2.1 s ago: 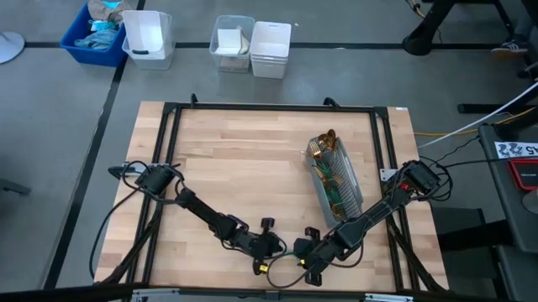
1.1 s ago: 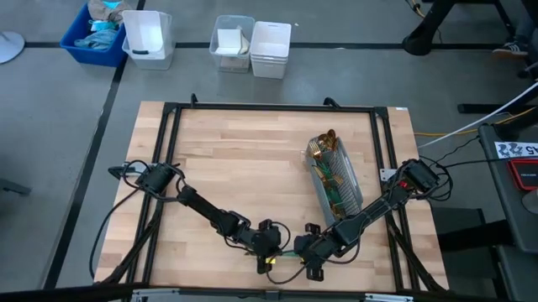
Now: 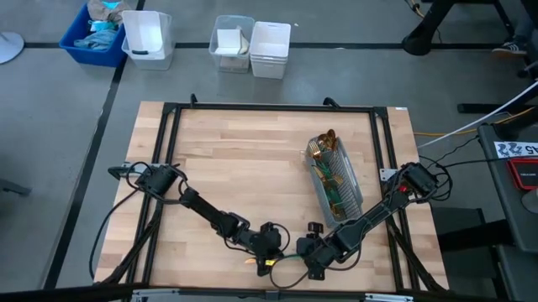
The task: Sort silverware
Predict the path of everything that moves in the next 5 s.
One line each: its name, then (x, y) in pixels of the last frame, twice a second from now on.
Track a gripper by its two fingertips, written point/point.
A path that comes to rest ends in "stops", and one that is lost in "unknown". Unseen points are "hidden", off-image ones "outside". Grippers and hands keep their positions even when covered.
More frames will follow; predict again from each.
gold knife with green handle: (272, 258) (275, 257) (275, 257) (275, 257) (275, 257) (276, 258) (276, 258) (276, 257) (276, 253) (277, 247) (277, 247)
robot's left gripper: (282, 257)/(282, 257) (284, 254)/(284, 255) (285, 255)/(285, 255) (286, 252)/(285, 257) (280, 253)/(278, 260) (277, 256)/(277, 258) (276, 254)/(276, 256) (275, 253)/(275, 254) (280, 247)/(280, 249) (281, 242)/(281, 243) (281, 241)/(281, 243)
robot's right gripper: (304, 256)/(304, 246) (305, 256)/(306, 251) (305, 256)/(305, 253) (302, 258)/(302, 255) (302, 258)/(302, 254) (299, 262)/(299, 258) (297, 267)/(297, 263) (298, 267)/(298, 263) (299, 265)/(299, 261) (305, 256)/(305, 252) (308, 251)/(308, 248)

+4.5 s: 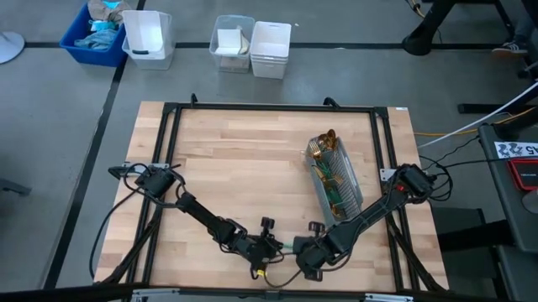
gold knife with green handle: (277, 247) (277, 247) (277, 246) (277, 246) (277, 246) (277, 246) (278, 244) (281, 240) (284, 237) stops
robot's left gripper: (281, 242)/(281, 243) (281, 241)/(281, 243) (281, 242)/(281, 243) (281, 242)/(281, 243) (281, 242)/(281, 243) (281, 241)/(281, 243) (282, 242)/(282, 244) (285, 236)/(285, 238) (283, 235)/(283, 237) (264, 230)/(264, 235) (262, 227)/(261, 236)
robot's right gripper: (305, 256)/(305, 252) (308, 251)/(308, 248) (306, 249)/(306, 245) (304, 252)/(305, 249) (305, 260)/(305, 256) (299, 269)/(299, 266) (301, 271)/(300, 267) (308, 264)/(307, 260) (314, 264)/(314, 260) (320, 267)/(319, 263) (319, 266)/(318, 262)

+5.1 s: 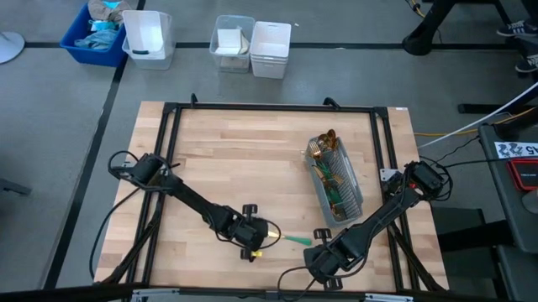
gold knife with green handle: (285, 237) (287, 235) (286, 240) (282, 243) (278, 245) (277, 246) (276, 246) (274, 247) (271, 249) (257, 236) (243, 217)
robot's left gripper: (261, 228)/(261, 235) (261, 237)/(261, 237) (269, 241)/(269, 242) (266, 242)/(266, 244) (262, 244)/(261, 251) (262, 244)/(262, 251) (262, 244)/(262, 251) (260, 239)/(260, 247) (254, 239)/(254, 247) (228, 235)/(231, 243) (220, 237)/(223, 242)
robot's right gripper: (318, 266)/(318, 262) (308, 263)/(307, 259) (302, 256)/(301, 250) (291, 249)/(290, 239) (290, 247)/(290, 240) (290, 245)/(290, 243) (290, 245)/(290, 243) (288, 246)/(288, 244) (282, 248)/(282, 246) (268, 235)/(268, 233) (250, 217)/(250, 215)

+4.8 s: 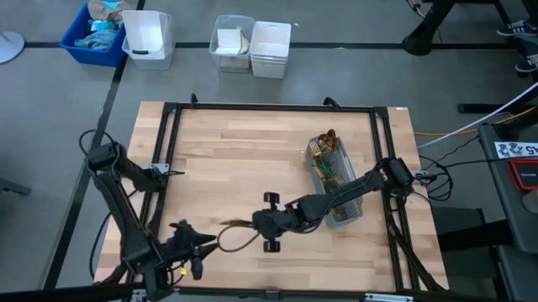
gold knife with green handle: (248, 225) (235, 206) (235, 200) (235, 195) (235, 195) (237, 196) (238, 196) (260, 192) (291, 180) (310, 174) (321, 178)
robot's left gripper: (218, 237)/(221, 243) (225, 226)/(229, 230) (233, 207)/(238, 211) (236, 196)/(241, 199) (237, 192)/(241, 196) (238, 193)/(240, 195) (239, 194)/(239, 194) (244, 189)/(244, 189) (295, 182)/(295, 182) (311, 173)/(311, 173) (323, 182)/(323, 183)
robot's right gripper: (257, 224)/(257, 222) (244, 208)/(244, 206) (245, 198)/(245, 196) (245, 198)/(245, 195) (245, 198)/(245, 195) (245, 198)/(245, 195) (244, 200)/(245, 197) (283, 191)/(284, 189) (335, 189)/(336, 187) (353, 182)/(354, 180) (348, 188)/(349, 186)

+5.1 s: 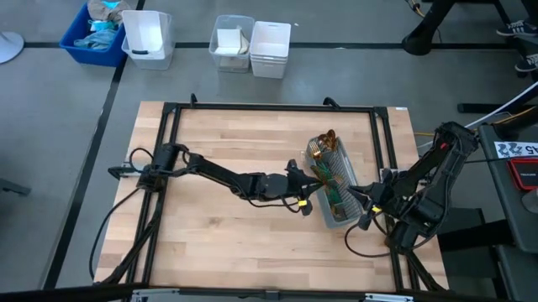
robot's left gripper: (323, 181)/(324, 184) (313, 172)/(315, 180) (256, 130)/(259, 137) (211, 136)/(214, 142) (199, 135)/(202, 141) (201, 139)/(203, 144) (201, 141)/(204, 146) (200, 139)/(203, 144) (200, 140)/(203, 145) (201, 147)/(204, 152) (213, 157)/(214, 164)
robot's right gripper: (347, 189)/(348, 187) (357, 182)/(357, 180) (379, 158)/(379, 155) (365, 156)/(365, 154) (349, 174)/(349, 172) (346, 161)/(346, 159) (353, 165)/(353, 163) (344, 169)/(344, 168) (342, 169)/(342, 167) (341, 165)/(341, 163) (342, 164)/(342, 162)

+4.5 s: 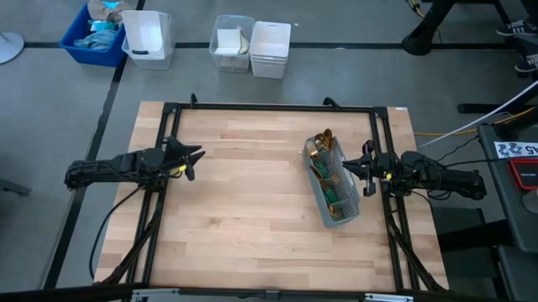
robot's left gripper: (201, 147)/(204, 152) (213, 157)/(214, 164) (214, 161)/(214, 168) stops

